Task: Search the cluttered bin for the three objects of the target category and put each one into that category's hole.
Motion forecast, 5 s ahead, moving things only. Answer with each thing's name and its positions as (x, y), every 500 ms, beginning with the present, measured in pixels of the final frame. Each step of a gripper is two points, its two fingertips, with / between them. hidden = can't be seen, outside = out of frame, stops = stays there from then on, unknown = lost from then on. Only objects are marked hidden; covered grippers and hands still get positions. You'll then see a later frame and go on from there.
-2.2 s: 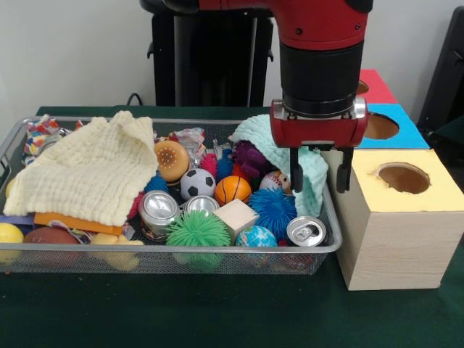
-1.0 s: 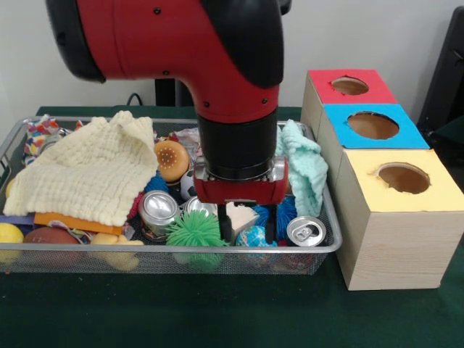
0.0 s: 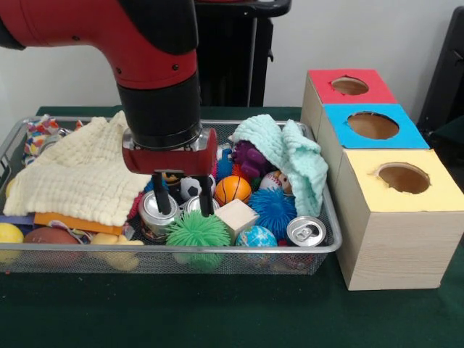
gripper: (199, 214)/(168, 214) (199, 219)/(168, 219) (218, 237)/(187, 239) (218, 240)/(187, 244) (201, 233)/(169, 237) (175, 231)/(142, 234) (176, 246)/(144, 250) (176, 250)/(144, 254) (173, 250)/(141, 254) (160, 248)/(129, 252) (145, 242)/(114, 246)

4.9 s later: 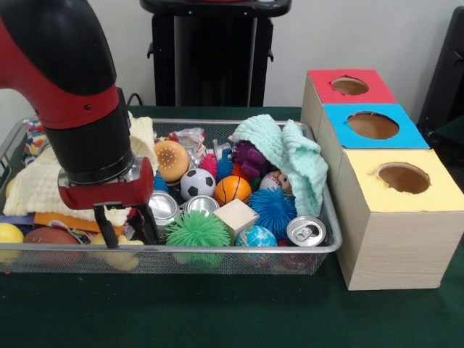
yellow plush chick: (117, 251) (117, 251) (117, 251) (118, 253) (117, 255) (116, 255) (117, 254) (122, 244) (158, 204) (174, 182) (178, 162)
gripper: (147, 243)/(116, 247) (132, 240)/(101, 244) (130, 244)/(100, 247) (141, 251)/(113, 254) (134, 265)/(106, 268) (121, 269)/(119, 270) (121, 269)/(120, 269) (131, 258)/(130, 258) (167, 215)/(167, 215) (185, 193)/(184, 193) (186, 171)/(185, 171)

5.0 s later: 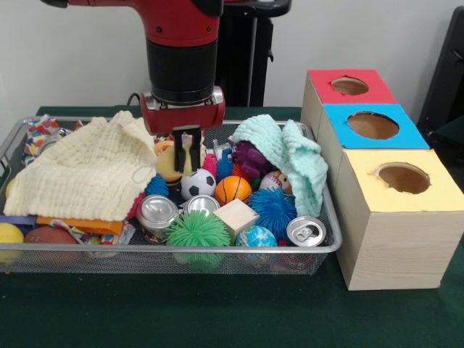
yellow plush chick: (178, 162) (183, 146) (207, 125) (230, 98) (260, 62) (304, 26) (353, 7) (344, 29) (298, 64) (295, 66) (305, 62)
gripper: (186, 171)/(185, 171) (191, 158)/(191, 158) (212, 138)/(211, 138) (234, 109)/(234, 109) (261, 72)/(261, 72) (300, 37)/(299, 37) (355, 11)/(355, 11) (350, 31)/(349, 31) (296, 70)/(296, 70) (294, 71)/(294, 71) (305, 68)/(305, 68)

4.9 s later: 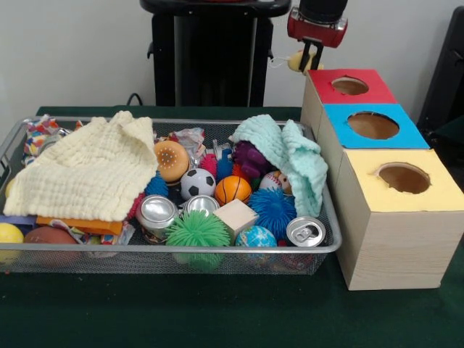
yellow plush chick: (304, 62) (306, 61) (310, 58) (317, 51) (325, 49) (335, 53) (350, 59) (358, 68) (357, 74) (351, 83) (347, 88)
gripper: (304, 68)/(304, 68) (307, 66)/(306, 66) (310, 64)/(309, 64) (317, 56)/(317, 56) (323, 52)/(323, 52) (335, 57)/(335, 57) (352, 64)/(352, 63) (361, 74)/(360, 74) (358, 82)/(357, 81) (352, 91)/(351, 91) (341, 106)/(341, 106)

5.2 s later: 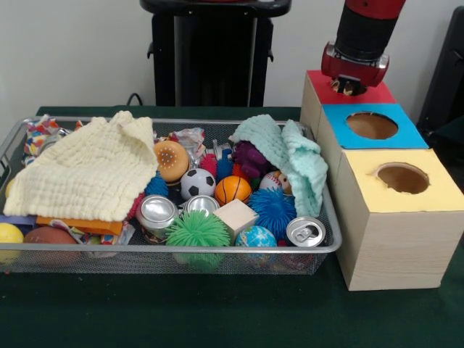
gripper: (338, 109)/(338, 108) (342, 110)/(333, 109) (344, 110)/(334, 108) (347, 105)/(336, 103) (348, 97)/(348, 97) (349, 95)/(349, 95) (350, 89)/(350, 89) (361, 75)/(361, 75) (348, 76)/(348, 76) (314, 91)/(314, 91) (302, 106)/(302, 106)

